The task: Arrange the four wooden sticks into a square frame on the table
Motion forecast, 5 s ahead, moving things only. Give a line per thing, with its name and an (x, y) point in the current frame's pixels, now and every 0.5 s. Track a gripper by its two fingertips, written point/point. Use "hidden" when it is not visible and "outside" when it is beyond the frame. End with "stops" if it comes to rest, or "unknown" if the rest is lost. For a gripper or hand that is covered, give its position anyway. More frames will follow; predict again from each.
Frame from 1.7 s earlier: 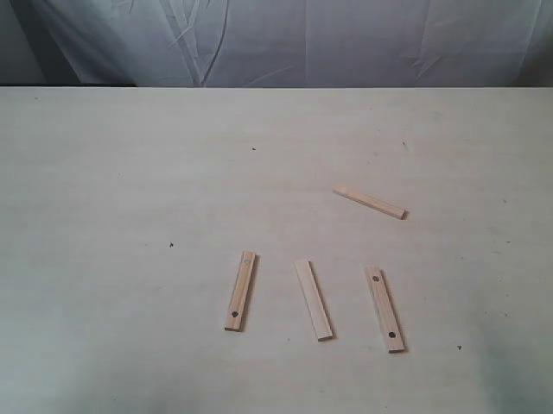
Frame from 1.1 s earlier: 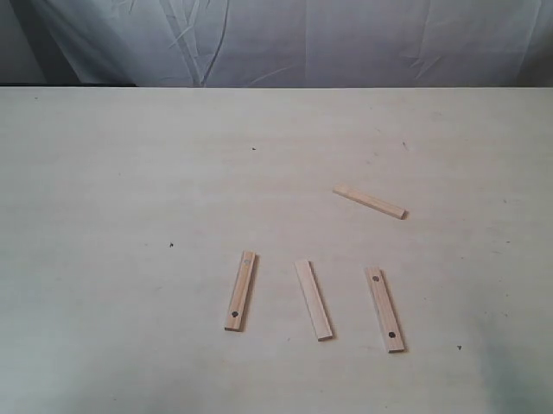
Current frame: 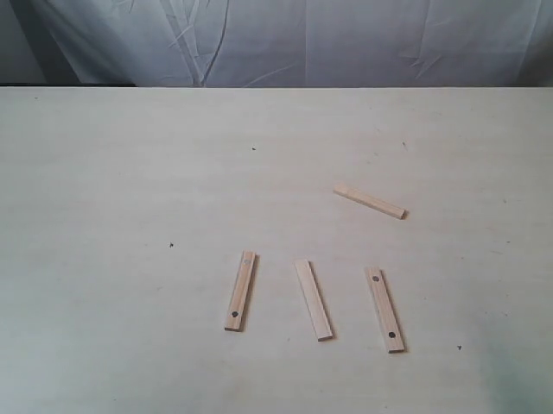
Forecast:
plain wooden stick: (314, 300) (314, 300) (314, 300) (314, 300) (314, 300) (314, 300) (314, 300) (314, 300) (312, 288) (311, 271) (315, 251)
robot's left gripper: outside outside outside (145, 190)/(145, 190) (309, 240)/(310, 240) (328, 276)/(329, 276) (334, 282)/(335, 282) (298, 289)/(329, 296) (299, 302)/(338, 310) (312, 303)/(331, 309) (325, 201)/(341, 211)

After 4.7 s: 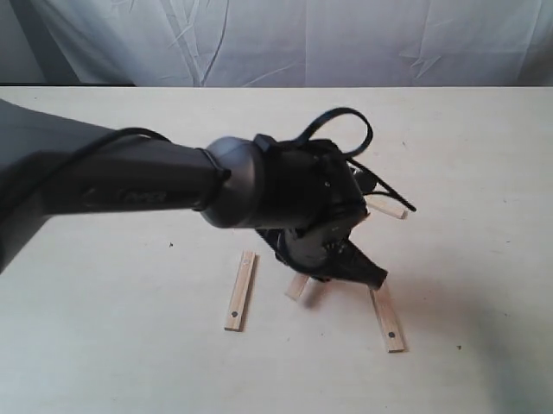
plain wooden stick: (310, 265) (318, 243) (325, 220) (330, 207) stops
robot's left gripper: (302, 272)/(319, 280) (324, 187)/(340, 195) (325, 195)/(339, 202) (320, 200)/(339, 211) (297, 191)/(310, 199) (247, 180)/(247, 180) (75, 142)/(76, 142) (20, 192)/(21, 192) outside outside outside
robot's right gripper: outside outside outside outside outside outside outside outside outside (511, 224)/(511, 224) (374, 283)/(377, 283)

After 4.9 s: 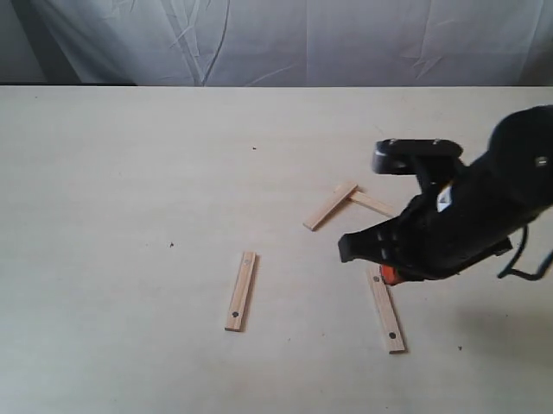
wooden stick with two dots: (385, 310) (385, 310) (376, 278) (366, 227) (368, 220) (367, 229) (367, 229) (370, 231) (376, 218) (381, 221) (381, 229)
robot's right gripper: (385, 277)/(385, 277) (358, 295)/(399, 293) (372, 310)/(391, 309) (351, 206)/(369, 212) (369, 223)/(383, 233) (360, 197)/(381, 214) (355, 222)/(375, 238) (359, 230)/(377, 243) (363, 219)/(377, 229) (377, 224)/(391, 234) (367, 214)/(395, 236)

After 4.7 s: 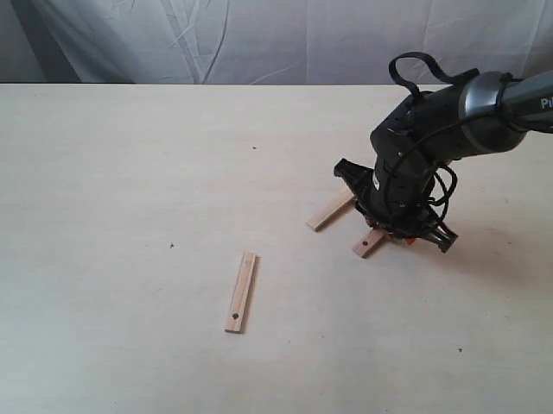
wooden stick with two dots: (241, 292) (241, 292) (241, 292) (241, 292) (240, 292) (287, 252) (332, 224) (341, 226) stops
robot's right gripper: (376, 226)/(393, 238) (350, 178)/(380, 198) (250, 228)/(288, 234) (220, 289)/(258, 294) (230, 296)/(247, 297) (261, 252)/(278, 252) (338, 220)/(352, 213) (336, 231)/(348, 221) (334, 232)/(351, 217) (355, 198)/(357, 197) (431, 180)/(431, 180)

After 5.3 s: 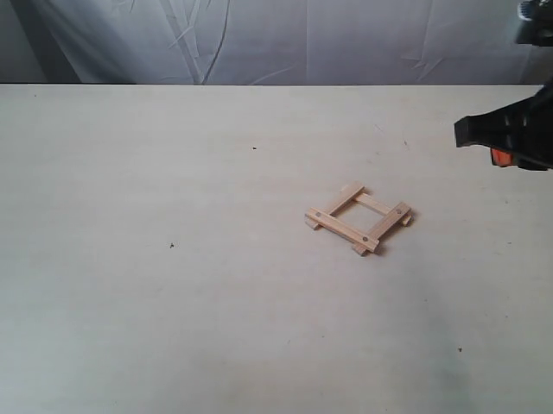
robot's right gripper: (499, 155)/(499, 155) outside outside outside outside outside stops

